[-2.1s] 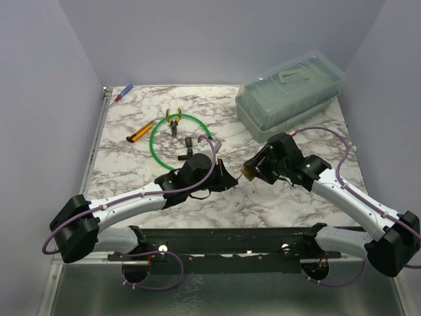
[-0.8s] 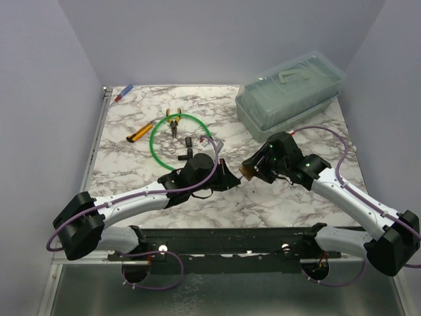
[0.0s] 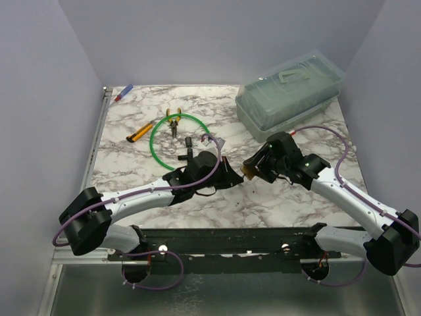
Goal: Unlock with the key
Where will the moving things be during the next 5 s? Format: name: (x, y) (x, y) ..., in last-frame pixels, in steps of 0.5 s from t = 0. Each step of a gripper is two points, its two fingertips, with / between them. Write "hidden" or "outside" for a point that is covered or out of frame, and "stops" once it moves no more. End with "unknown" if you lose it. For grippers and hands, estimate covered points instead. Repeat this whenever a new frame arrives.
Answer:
brass padlock: (253, 169) (253, 169) (253, 168) (252, 166) (249, 163) (247, 163) stops
small silver keys on ring: (242, 178) (243, 177) (243, 177) (242, 175) (240, 173) (238, 173) stops
robot's left gripper: (242, 180)/(242, 180) (244, 179)/(244, 179) (244, 178)/(244, 178) (244, 175)/(244, 175) (240, 170)/(240, 170) (237, 171)/(237, 171) (236, 171)/(236, 171) (234, 172)/(234, 172) stops
robot's right gripper: (246, 164)/(255, 173) (246, 164)/(256, 173) (246, 164)/(256, 173) (245, 162)/(255, 171) (242, 159)/(252, 167) (238, 160)/(248, 167) (238, 160)/(249, 168) (237, 161)/(247, 169) stops

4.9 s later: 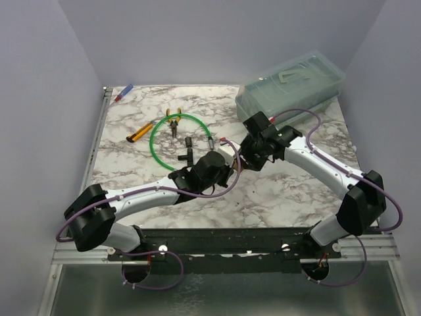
brass padlock: (245, 163) (244, 165) (243, 167) (241, 167) (239, 167) (239, 167) (235, 170) stops
small silver keys on ring: (234, 171) (234, 175) (234, 179) (233, 180) (230, 180) (230, 180) (226, 184) (225, 187) stops
robot's left gripper: (232, 170)/(232, 170) (227, 168)/(237, 174) (220, 167)/(238, 177) (223, 172)/(238, 178) (225, 166)/(236, 168) (235, 167)/(236, 167) (233, 171)/(234, 171) (231, 175)/(233, 175) (232, 177)/(233, 178) (234, 176)/(235, 176) (238, 177)/(239, 177)
robot's right gripper: (234, 159)/(245, 168) (232, 162)/(244, 170) (235, 166)/(247, 174) (234, 162)/(245, 169) (231, 163)/(242, 170) (230, 163)/(240, 170) (231, 155)/(246, 164) (233, 157)/(246, 165) (234, 160)/(237, 162) (230, 156)/(231, 157) (230, 159)/(234, 158)

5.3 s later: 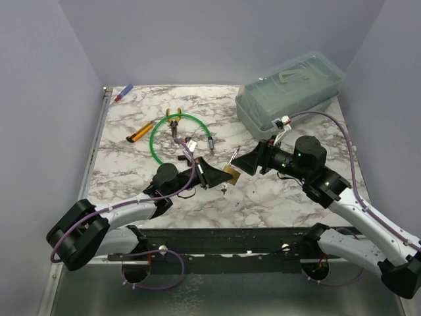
brass padlock: (232, 171) (230, 169) (229, 169) (229, 172) (230, 176) (228, 182) (230, 187) (230, 187) (228, 186) (228, 186) (224, 185)
small silver keys on ring: (224, 188) (223, 188) (222, 189) (220, 190) (219, 194) (220, 207) (224, 212) (224, 209) (222, 208) stops
robot's left gripper: (232, 175)/(232, 175) (230, 175)/(231, 175) (229, 174)/(230, 175) (228, 176)/(228, 176) (225, 176)/(227, 178) (222, 173)/(224, 176) (224, 165)/(225, 167) (230, 165)/(230, 166) (235, 167)/(234, 167) (228, 163)/(226, 164) (231, 163)/(229, 164)
robot's right gripper: (232, 161)/(242, 156) (234, 172)/(242, 166) (230, 180)/(235, 175) (229, 181)/(230, 180) (230, 187)/(230, 186) (232, 194)/(232, 194) (236, 200)/(236, 199) (235, 200)/(234, 199) (233, 199)/(233, 198) stops

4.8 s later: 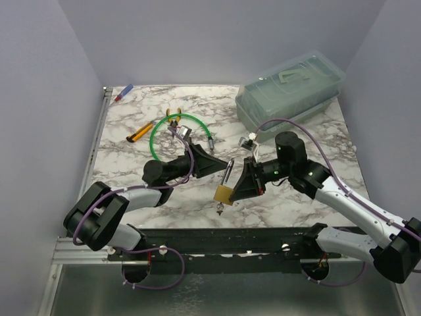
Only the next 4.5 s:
brass padlock: (225, 186) (223, 185) (223, 184) (223, 183) (223, 182) (218, 183) (214, 187) (211, 183) stops
small silver keys on ring: (220, 208) (218, 208) (218, 206) (217, 208) (219, 202) (220, 198) (216, 201) (212, 197) stops
robot's left gripper: (229, 163)/(227, 164) (233, 164)/(232, 164) (233, 168)/(232, 168) (233, 170)/(233, 170) (228, 164)/(228, 164) (208, 173)/(208, 173) (201, 179)/(201, 179) (196, 173)/(206, 170) (190, 162)/(208, 157) (171, 152)/(193, 149)
robot's right gripper: (230, 198)/(230, 197) (228, 197)/(228, 196) (227, 196)/(227, 195) (228, 196)/(227, 195) (228, 192)/(228, 191) (224, 191)/(225, 191) (220, 194)/(221, 194) (214, 187)/(218, 187) (212, 178)/(229, 177) (227, 150)/(247, 146)

